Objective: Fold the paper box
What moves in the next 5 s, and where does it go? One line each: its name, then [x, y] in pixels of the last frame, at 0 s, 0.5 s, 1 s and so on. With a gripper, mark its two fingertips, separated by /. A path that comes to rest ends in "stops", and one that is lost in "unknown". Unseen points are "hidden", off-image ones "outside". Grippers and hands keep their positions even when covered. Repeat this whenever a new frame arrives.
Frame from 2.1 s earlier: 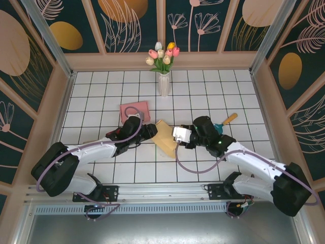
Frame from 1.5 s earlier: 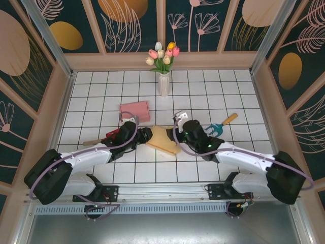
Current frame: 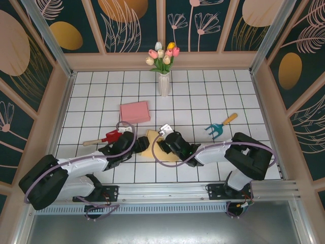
robot's left gripper: [137, 143]/[147, 140] [136, 146]/[150, 143] [135, 145]/[150, 140] [139, 148]/[153, 144] [142, 147]/[157, 142] [145, 150]/[157, 145] [148, 152]/[159, 147] stops
robot's right gripper: [160, 139]/[168, 133] [161, 140]/[168, 134] [161, 140]/[168, 134] [163, 141]/[170, 136] [164, 140]/[172, 135] [164, 140]/[171, 134] [164, 142]/[172, 136] [165, 140]/[173, 136] [175, 137]/[182, 134] [182, 149]/[188, 148] [180, 157]/[186, 156]

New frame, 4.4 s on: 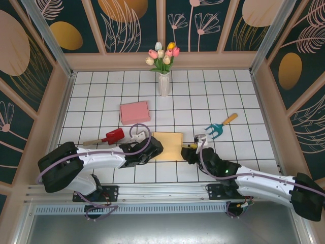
robot's left gripper: [151, 151]/[159, 147] [150, 151]/[159, 146] [150, 151]/[159, 146] [150, 150]/[159, 145] [150, 150]/[159, 145] [150, 150]/[159, 145] [151, 149]/[159, 144] [151, 149]/[159, 144] [151, 147]/[159, 142] [148, 145]/[157, 142] [148, 144]/[157, 145]
robot's right gripper: [183, 147]/[188, 146] [180, 157]/[186, 155] [179, 157]/[185, 156] [176, 159]/[182, 157] [177, 158]/[183, 156] [179, 157]/[184, 156] [179, 154]/[184, 153] [180, 152]/[184, 151] [178, 150]/[183, 149] [177, 148]/[186, 146] [186, 141]/[196, 140]

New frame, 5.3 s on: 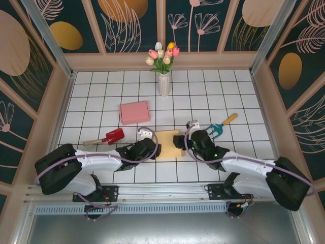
robot's left gripper: [149, 144]/[158, 146] [150, 142]/[159, 143] [140, 145]/[155, 137] [148, 152]/[162, 141] [151, 156]/[164, 145] [144, 154]/[158, 144] [147, 153]/[161, 143] [151, 155]/[164, 145] stops
robot's right gripper: [176, 135]/[186, 133] [175, 137]/[183, 136] [176, 137]/[183, 137] [176, 137]/[183, 137] [177, 138]/[183, 137] [177, 138]/[183, 137] [176, 137]/[183, 137] [176, 137]/[183, 137] [176, 137]/[182, 137] [176, 137]/[182, 137] [176, 140]/[183, 140]

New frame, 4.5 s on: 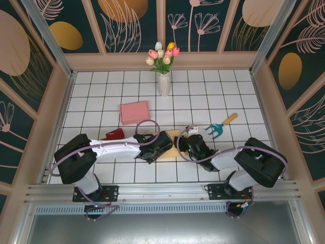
robot's right gripper: [176, 137]/[182, 137] [176, 141]/[183, 140] [177, 144]/[184, 143] [181, 149]/[188, 148] [180, 150]/[186, 149] [180, 151]/[185, 150] [181, 152]/[186, 151] [182, 152]/[186, 151] stops

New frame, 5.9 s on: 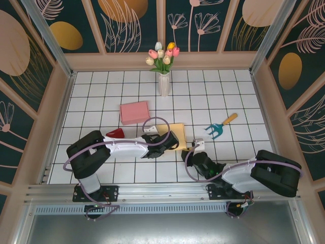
yellow paper box: [171, 137] [172, 136] [172, 133] [171, 131] [169, 131] [167, 132] [167, 132] [165, 132] [166, 131] stops
robot's left gripper: [154, 147]/[167, 140] [154, 146]/[167, 140] [155, 144]/[167, 137] [156, 141]/[168, 136] [156, 142]/[169, 136] [159, 152]/[173, 148] [150, 139]/[166, 136] [146, 120]/[159, 119] [158, 122]/[168, 123] [162, 122]/[172, 123] [153, 126]/[164, 126]
robot's right gripper: [184, 149]/[188, 149] [185, 148]/[189, 147] [181, 142]/[186, 141] [181, 137]/[186, 137] [179, 135]/[184, 135] [179, 135]/[183, 135] [182, 135]/[184, 135] [184, 131]/[184, 131] [181, 127]/[181, 127] [182, 125]/[182, 125] [188, 137]/[188, 137]

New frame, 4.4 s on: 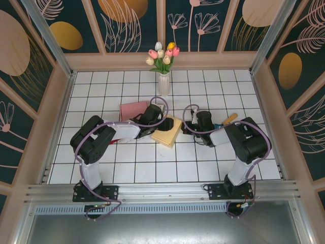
robot's left gripper: [162, 122]/[172, 123] [154, 124]/[166, 124] [152, 134]/[163, 133] [156, 138]/[166, 136] [155, 138]/[165, 135] [152, 129]/[164, 127] [161, 120]/[174, 120] [166, 121]/[178, 120] [142, 128]/[154, 123] [151, 147]/[161, 140] [158, 143]/[168, 137]
robot's right gripper: [182, 125]/[182, 125] [188, 134]/[188, 134] [182, 147]/[182, 147] [174, 149]/[174, 149] [172, 149]/[173, 149] [192, 133]/[192, 133] [190, 130]/[190, 130] [184, 130]/[184, 130] [184, 122]/[193, 121] [173, 123]/[182, 118] [172, 125]/[180, 120]

